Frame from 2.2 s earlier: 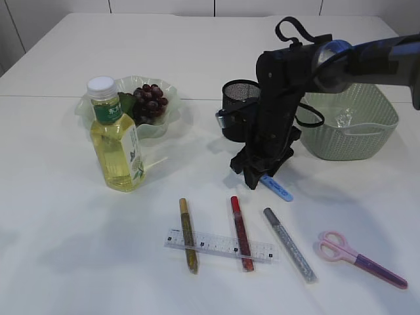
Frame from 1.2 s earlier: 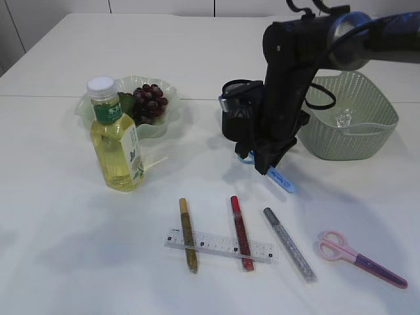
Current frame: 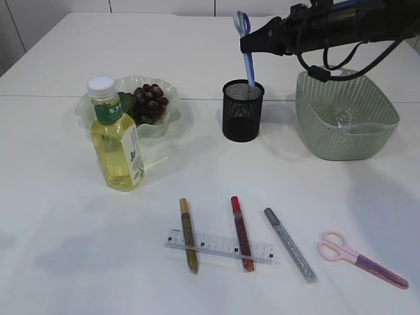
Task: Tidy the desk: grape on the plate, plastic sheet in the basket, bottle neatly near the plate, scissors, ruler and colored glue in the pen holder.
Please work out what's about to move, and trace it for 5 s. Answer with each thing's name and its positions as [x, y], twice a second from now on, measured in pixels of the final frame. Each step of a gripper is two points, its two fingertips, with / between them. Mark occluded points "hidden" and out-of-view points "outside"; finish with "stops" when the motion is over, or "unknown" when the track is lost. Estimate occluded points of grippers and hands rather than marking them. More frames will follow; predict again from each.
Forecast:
blue scissors: [246, 47] [247, 71] [248, 95] [246, 106] [243, 107] [240, 108] stops
robot's right gripper: [243, 45]/[247, 45] [239, 49]/[244, 47] [238, 62]/[244, 58] [239, 50]/[249, 47] [306, 22]/[321, 18] [371, 101]/[389, 92] [374, 244]/[383, 225] [356, 264]/[366, 240] [346, 272]/[356, 248] [345, 272]/[355, 249] [343, 272]/[353, 249]

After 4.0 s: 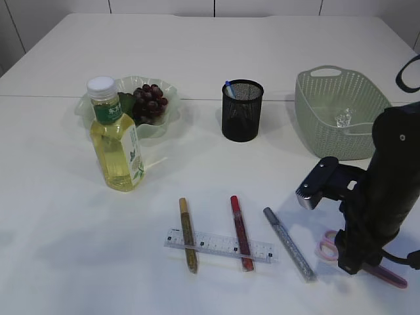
pink scissors: [360, 259] [358, 259] [357, 260] [355, 260] [337, 210] [318, 159] [299, 107] [263, 59] [248, 59] [245, 80] [247, 109]
robot's right gripper: [346, 272]/[356, 248] [345, 272]/[355, 249] [343, 272]/[353, 249] [345, 267]/[351, 253] [343, 265]/[349, 253] [312, 210]/[319, 201] [287, 108]/[295, 105] [257, 55]/[264, 54] [241, 54]/[246, 52] [239, 61]/[245, 58] [238, 59]/[249, 54]

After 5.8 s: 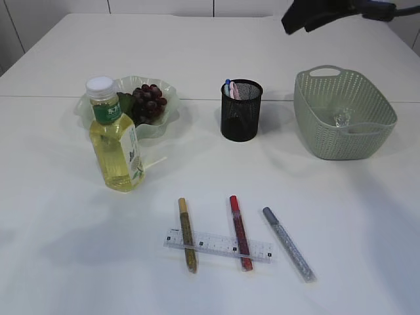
clear plastic ruler: [220, 245] [220, 245] [220, 245] [220, 245] [220, 245] [220, 245] [222, 246] [226, 210] [231, 142] [228, 58] [241, 41]
robot's right gripper: [283, 27]/[300, 26] [230, 107]/[248, 94] [218, 226]/[224, 202] [211, 249]/[215, 218] [204, 256]/[208, 225] [204, 264]/[208, 234] [206, 258]/[208, 239] [210, 233]/[213, 216] [216, 147]/[223, 136] [216, 57]/[225, 48] [238, 26]/[249, 19]

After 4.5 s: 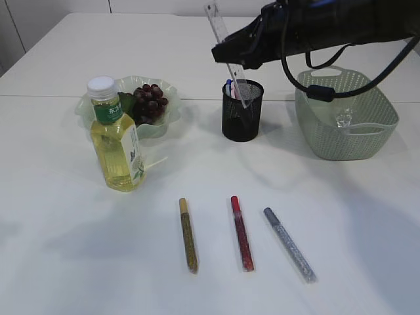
clear plastic ruler: [228, 54] [241, 40] [246, 46] [241, 73] [239, 95] [239, 98] stops
robot's right gripper: [216, 54]/[226, 45] [239, 27]/[249, 19] [233, 45]/[242, 38] [231, 65]/[241, 58] [231, 61]/[245, 54] outside [288, 77]/[312, 73] [282, 195]/[304, 189] [277, 222]/[298, 216] [274, 237]/[294, 230] [272, 237]/[288, 232]

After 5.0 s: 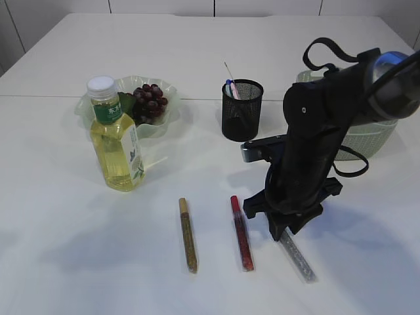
silver glitter glue pen: [290, 245] [290, 245] [291, 245] [281, 222] [267, 115] [255, 44] [249, 65] [246, 97] [246, 103] hidden hidden
robot's right gripper: [272, 237]/[288, 232] [274, 236]/[287, 231] [275, 238]/[286, 234] [276, 232]/[282, 230] [253, 97]/[258, 98] [242, 40]/[246, 40] [244, 37]/[248, 37] [236, 46]/[250, 44] [259, 34]/[276, 35] [242, 108]/[264, 105] [232, 189]/[256, 187]

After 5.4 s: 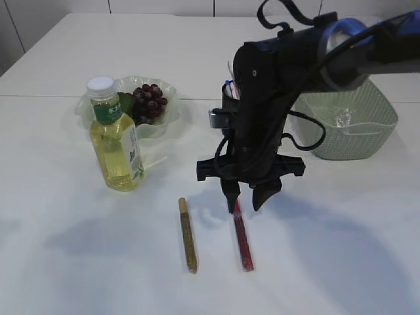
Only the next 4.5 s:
red glitter glue pen: [241, 233] [241, 233] [241, 233] [241, 233] [225, 219] [231, 103] [251, 45] [253, 49] [249, 82] [245, 112]
robot's right gripper: [228, 208]/[251, 206] [224, 219]/[246, 218] [223, 221]/[244, 220] [226, 223]/[242, 222] [219, 213]/[225, 213] [217, 92]/[222, 94] [252, 23]/[256, 24] [247, 36]/[250, 36] [242, 44]/[254, 41] [253, 27]/[268, 28]

